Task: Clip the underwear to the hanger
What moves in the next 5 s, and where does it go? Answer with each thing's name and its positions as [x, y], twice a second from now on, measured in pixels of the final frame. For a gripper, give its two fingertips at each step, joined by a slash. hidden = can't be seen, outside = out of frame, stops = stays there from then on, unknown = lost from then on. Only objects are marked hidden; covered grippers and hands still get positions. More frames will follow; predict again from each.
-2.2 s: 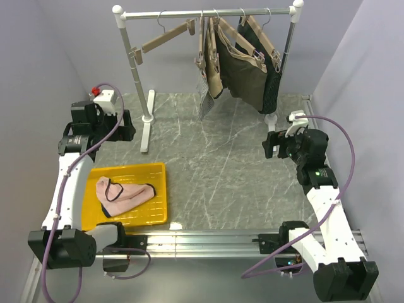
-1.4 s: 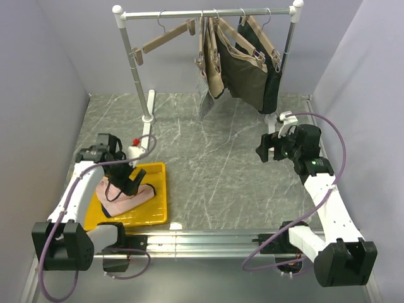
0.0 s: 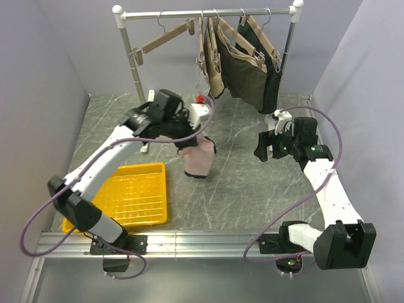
pink underwear with navy trim: [198, 157] [223, 168] [231, 166] [231, 166] [230, 166] [228, 173] [229, 177] [230, 177] [230, 177] [229, 179] [220, 188]
robot's left gripper: [196, 143]/[196, 143] [227, 150]/[229, 151] [211, 144]/[221, 152] [195, 148]/[202, 157] [195, 147]/[201, 157] [190, 155]/[195, 166] [191, 176]/[192, 190] [194, 181]/[189, 192] [201, 183]/[197, 189] [200, 182]/[200, 182] [189, 181]/[189, 181]
robot's right gripper: [255, 152]/[272, 146] [263, 161]/[278, 155] [255, 181]/[262, 170] [245, 193]/[245, 181] [239, 184]/[239, 184] [236, 160]/[236, 160] [241, 162]/[241, 162] [242, 162]/[242, 162] [243, 162]/[243, 162] [247, 163]/[247, 163] [251, 180]/[251, 180]

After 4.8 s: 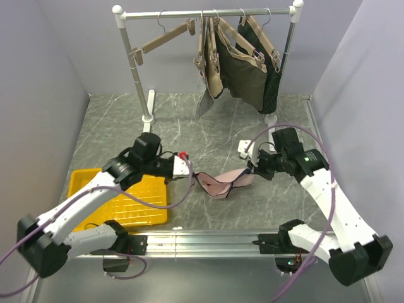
pink underwear with navy trim: [223, 183] [212, 196] [216, 182] [213, 177] [213, 177] [218, 171] [222, 175] [224, 189] [219, 198] [218, 181] [218, 180]
robot's left gripper: [194, 175]/[194, 175] [194, 170]/[194, 170] [193, 156]/[193, 156] [192, 152]/[192, 152] [192, 152]/[192, 152] [182, 154]/[182, 154] [181, 163]/[181, 163] [175, 179]/[175, 179] [186, 184]/[186, 184] [179, 159]/[184, 161] [178, 159]/[187, 164]
robot's right gripper: [250, 172]/[250, 172] [244, 184]/[244, 184] [248, 162]/[252, 160] [238, 160]/[243, 159] [239, 166]/[241, 166] [253, 152]/[253, 152] [253, 157]/[253, 157] [258, 180]/[258, 180] [248, 173]/[248, 173] [246, 159]/[249, 158] [231, 172]/[232, 170]

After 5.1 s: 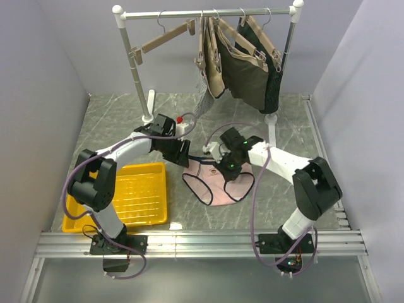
pink underwear with navy trim: [218, 180] [216, 190] [214, 198] stops
beige clip hanger: [163, 39] [163, 39] [163, 39] [163, 39] [163, 39] [166, 37] [165, 31] [163, 33] [165, 47] [172, 93] [180, 137]
robot's left gripper: [180, 163]/[188, 166] [178, 166]/[184, 167] [171, 155]/[180, 159] [145, 82]/[164, 92] [140, 32]/[160, 42] [143, 41]/[160, 51] [151, 48]/[158, 53] [152, 46]/[156, 49] [152, 67]/[157, 70] [153, 111]/[157, 114] [163, 152]/[165, 154]
robot's right gripper: [226, 180]/[227, 179] [216, 203]/[217, 202] [213, 217]/[213, 215] [207, 171]/[211, 161] [217, 159]/[223, 150] [218, 160]/[224, 152] [218, 161]/[224, 152] [219, 161]/[225, 153] [219, 161]/[225, 153] [220, 159]/[226, 151] [215, 154]/[219, 143]

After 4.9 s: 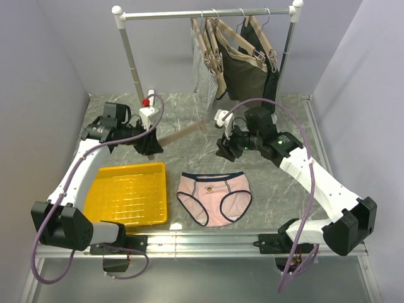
beige clip hanger: [177, 135] [195, 149] [206, 156] [205, 150] [207, 150] [208, 151] [210, 153] [212, 157] stops
robot's left gripper: [161, 148]/[163, 150] [181, 158]/[183, 160] [188, 161]/[189, 163] [188, 153]/[190, 155] [190, 153]/[191, 155] [193, 152]/[194, 154] [186, 146]/[190, 152] [178, 146]/[183, 154] [181, 155]/[184, 161] [182, 156]/[185, 160] [172, 143]/[178, 149]
robot's right gripper: [216, 154]/[220, 143] [203, 157]/[206, 145] [205, 157]/[206, 149] [208, 153]/[208, 153] [215, 158]/[217, 141] [214, 152]/[215, 145] [216, 155]/[216, 148] [220, 156]/[219, 150] [220, 158]/[219, 152] [219, 156]/[218, 150] [227, 161]/[226, 154]

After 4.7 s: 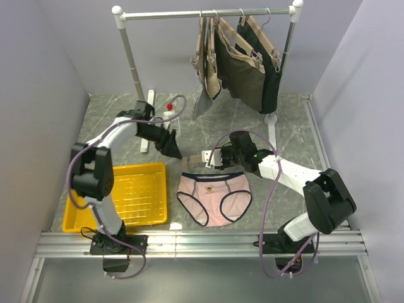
robot's left gripper: [177, 151]/[182, 157] [181, 149]/[186, 157] [187, 157]/[191, 162] [189, 162]/[190, 162] [189, 160]/[189, 160] [187, 155]/[187, 155] [186, 150]/[186, 150] [186, 150]/[186, 150] [186, 152]/[186, 152] [188, 161]/[188, 161] [188, 165]/[188, 165]
robot's right gripper: [221, 158]/[220, 152] [227, 162]/[226, 155] [225, 159]/[224, 153] [225, 159]/[224, 153] [225, 162]/[224, 147] [216, 166]/[215, 149] [200, 180]/[200, 170] [196, 184]/[196, 174] [197, 184]/[197, 184] [196, 181]/[196, 181] [196, 180]/[196, 180]

